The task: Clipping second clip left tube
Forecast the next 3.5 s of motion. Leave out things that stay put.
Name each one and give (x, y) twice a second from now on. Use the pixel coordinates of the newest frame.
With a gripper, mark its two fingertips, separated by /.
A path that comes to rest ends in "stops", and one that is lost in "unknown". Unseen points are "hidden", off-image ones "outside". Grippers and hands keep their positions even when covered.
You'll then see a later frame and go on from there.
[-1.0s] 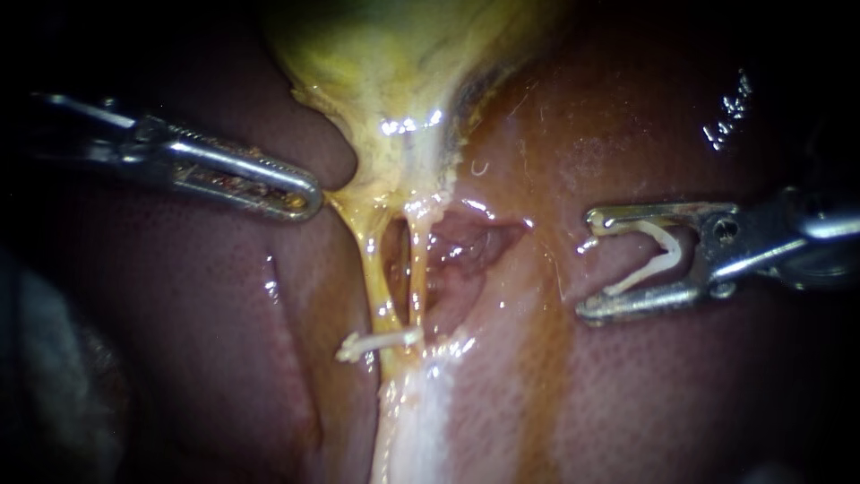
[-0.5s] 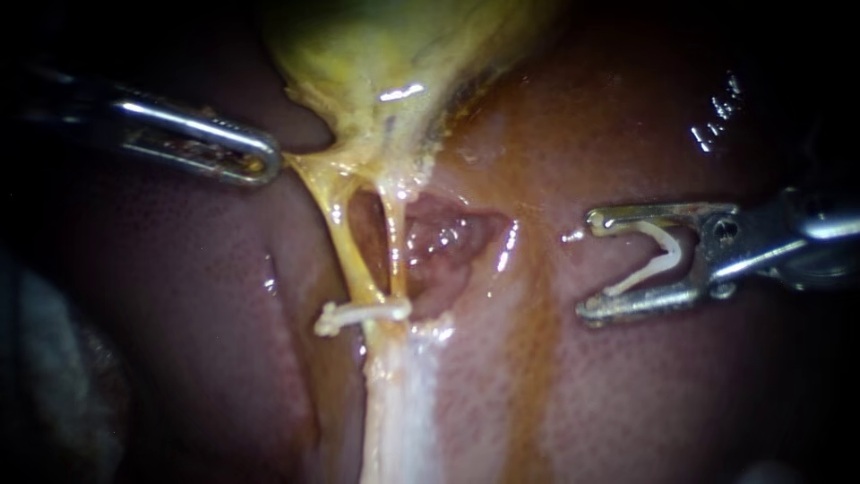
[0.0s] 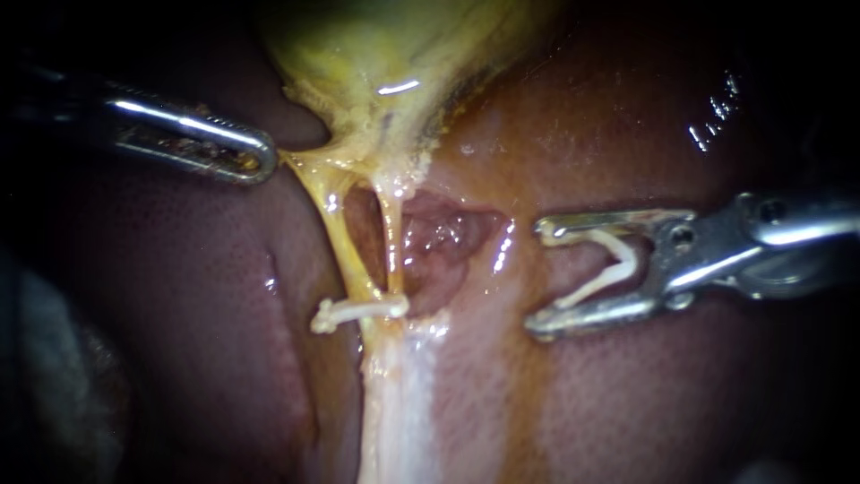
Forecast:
white surgical clip: (594, 266) (458, 296) (417, 286) (395, 289) (365, 307) (360, 329) (356, 334) (356, 336)
white surgical clip: (360, 312) (363, 316) (363, 317) (364, 319) (361, 325) (357, 338) (355, 348) (355, 359)
left gripper: (277, 155)/(273, 167) (282, 160)/(278, 172) (285, 162)/(281, 174) (288, 163)/(284, 175) (289, 165)/(285, 177) stops
right gripper: (536, 229)/(525, 324) (398, 270)/(387, 363) (366, 262)/(349, 344) (351, 266)/(332, 343) (317, 282)/(300, 363) (305, 308)/(290, 383) (299, 323)/(287, 374) (297, 333)/(289, 362)

